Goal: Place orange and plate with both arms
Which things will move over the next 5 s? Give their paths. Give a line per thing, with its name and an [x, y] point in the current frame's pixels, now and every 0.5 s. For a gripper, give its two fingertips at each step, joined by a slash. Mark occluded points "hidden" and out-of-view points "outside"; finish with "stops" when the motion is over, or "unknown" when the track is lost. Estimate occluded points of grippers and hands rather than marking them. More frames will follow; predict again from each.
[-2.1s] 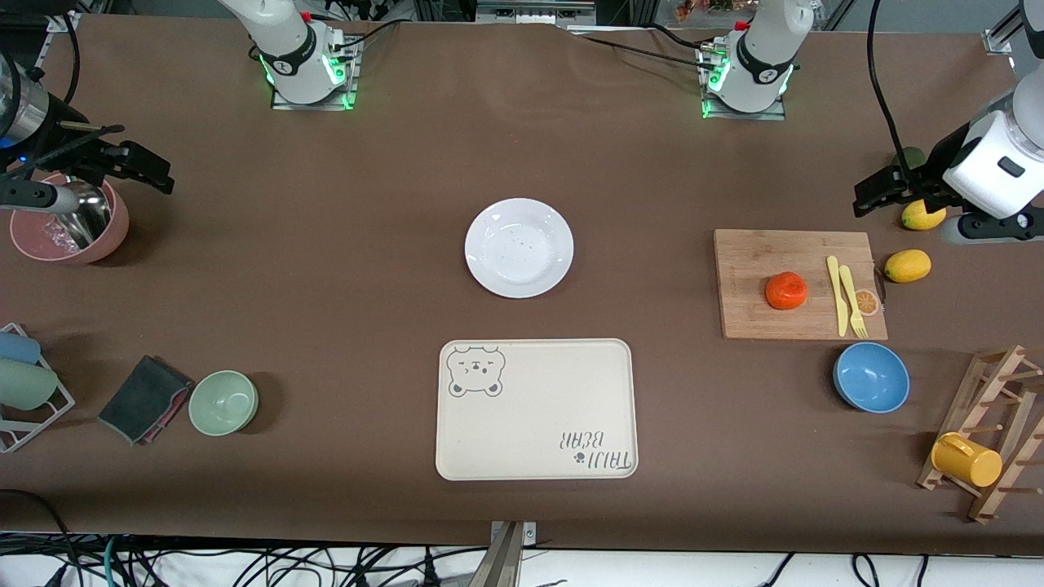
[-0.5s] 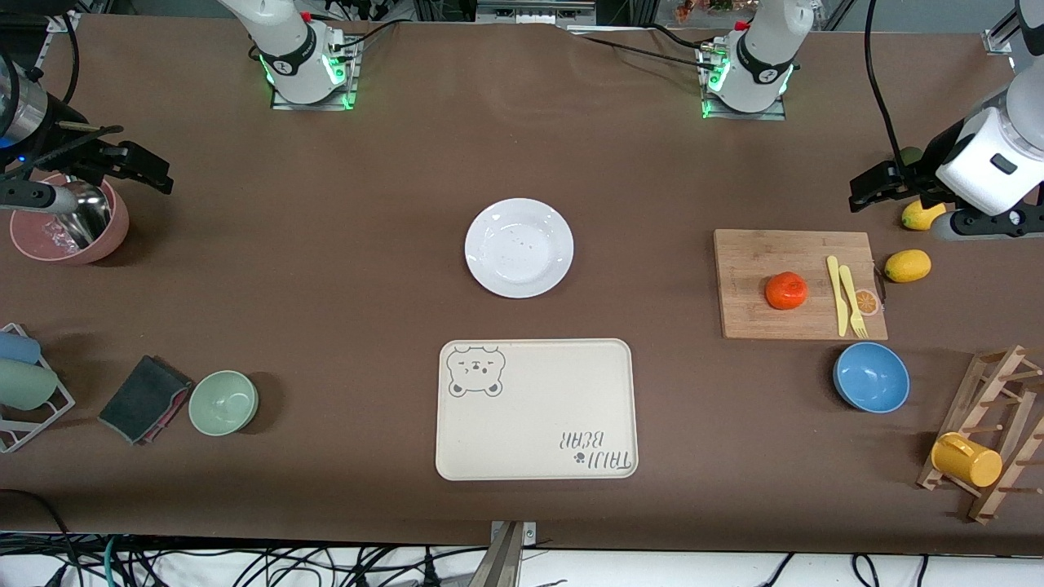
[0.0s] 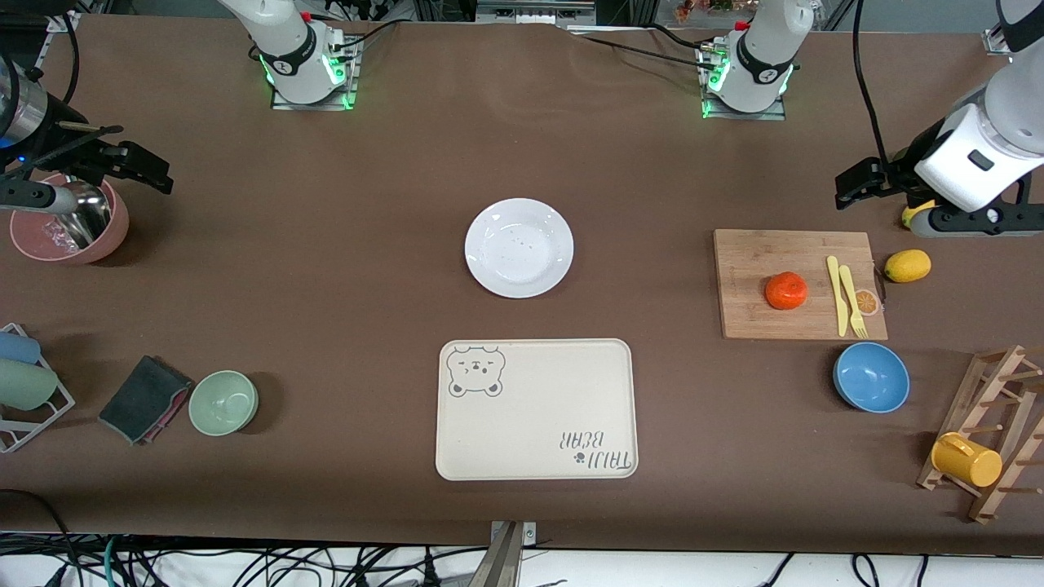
orange: [786, 290] [786, 290] [786, 290] [786, 290] [786, 290] [785, 291] [783, 292] [783, 292] [782, 292] [754, 289] [672, 269]
robot's left gripper: [841, 202]/[906, 201] [836, 205]/[900, 205] [814, 231]/[871, 230] [784, 259]/[834, 258] [760, 270]/[804, 268] [766, 285]/[809, 283] [764, 287]/[803, 286] [770, 288]/[797, 287] [772, 289]/[799, 288] [767, 285]/[796, 285] [657, 257]/[685, 259]

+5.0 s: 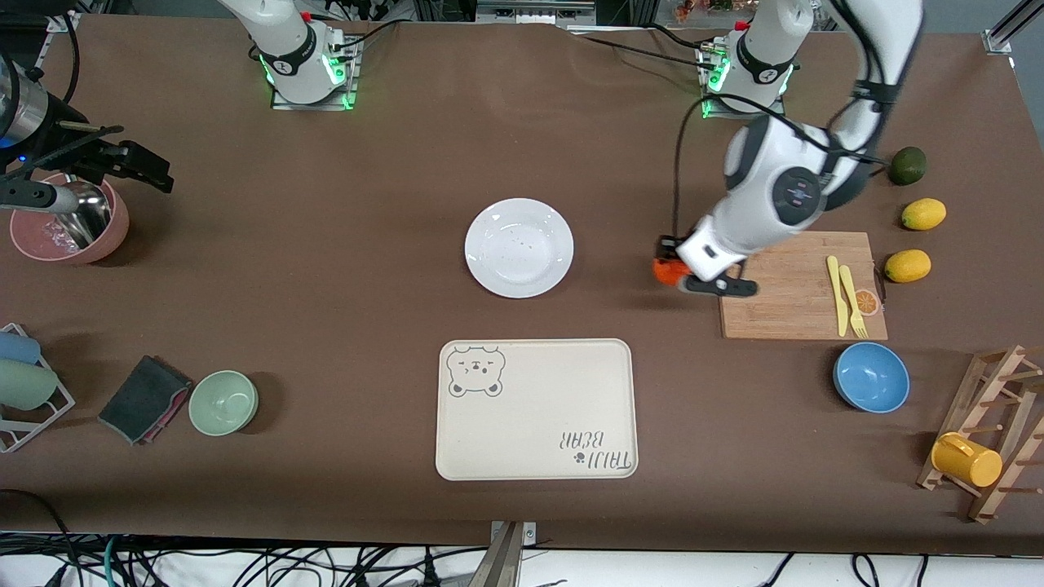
orange: [672, 269] hidden hidden hidden hidden [530, 248] stops
robot's left gripper: [661, 258]/[689, 261] [547, 224]/[574, 225] [514, 233]/[540, 232] [513, 238]/[542, 236] [518, 241]/[563, 236] [660, 257]/[709, 255] [776, 227]/[832, 231] [822, 181]/[882, 183] [823, 203]/[884, 204] [840, 243]/[900, 241] [850, 248]/[910, 245]
robot's right gripper: [105, 179]/[167, 186] [105, 179]/[167, 186] [105, 179]/[167, 186] [105, 179]/[167, 186] [105, 179]/[167, 186] [105, 179]/[167, 186] [106, 180]/[168, 187] [156, 209]/[211, 214] [272, 235]/[313, 238] [379, 240]/[413, 243] [430, 232]/[459, 236]

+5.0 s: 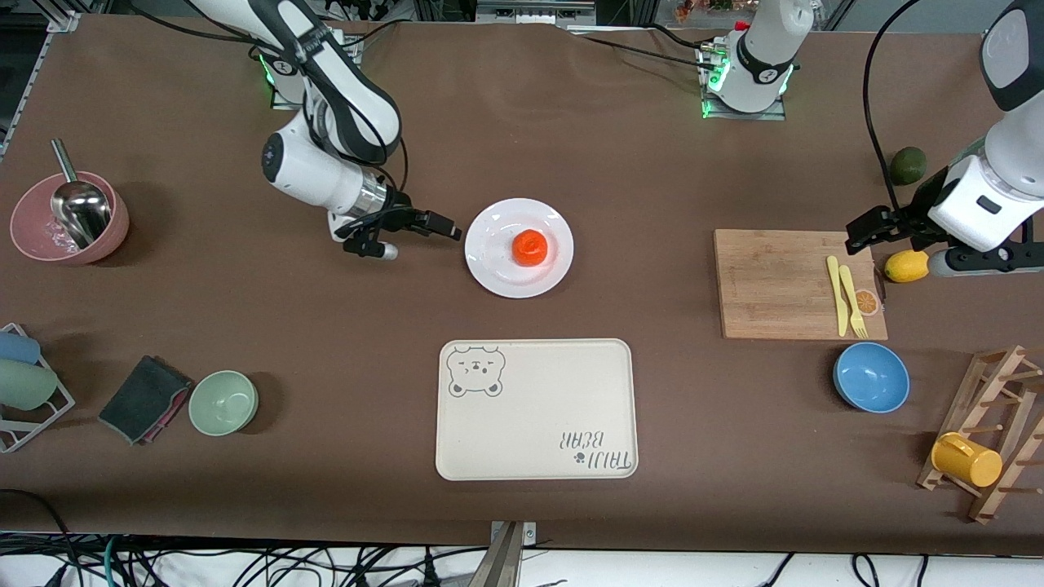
orange: [530, 248] [530, 248] [530, 248] [539, 251] [542, 278] [542, 319] [534, 376] [543, 409] [547, 421] stops
white plate: [519, 248] [519, 248] [519, 248] [527, 251] [529, 277] [526, 315] [519, 369] [528, 402] [532, 414] stops
robot's right gripper: [429, 232]/[457, 236] [449, 235]/[474, 235] [472, 239]/[493, 237] [483, 241]/[488, 240] [481, 255]/[483, 255] [478, 286]/[479, 286] [477, 342]/[478, 343] [488, 382]/[489, 382] [491, 386]/[494, 387] [473, 393]/[493, 392] [453, 407]/[482, 395]

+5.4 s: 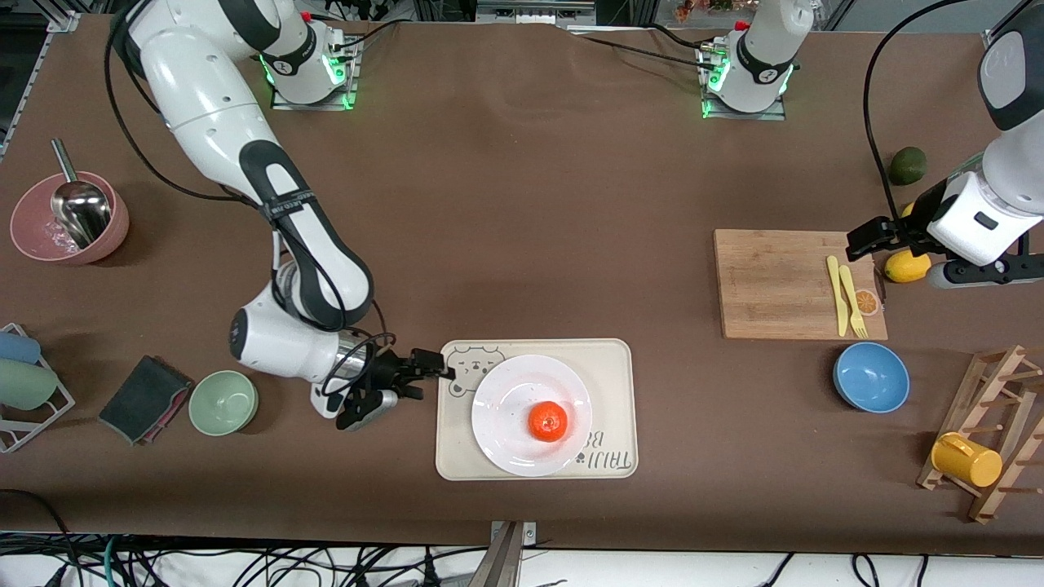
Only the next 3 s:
robot's right gripper: [422, 393]/[452, 375] [359, 354]/[397, 338] [294, 312]/[338, 300] [235, 267]/[287, 257] [140, 203]/[197, 202] [93, 189]/[152, 193] [102, 196]/[160, 200]

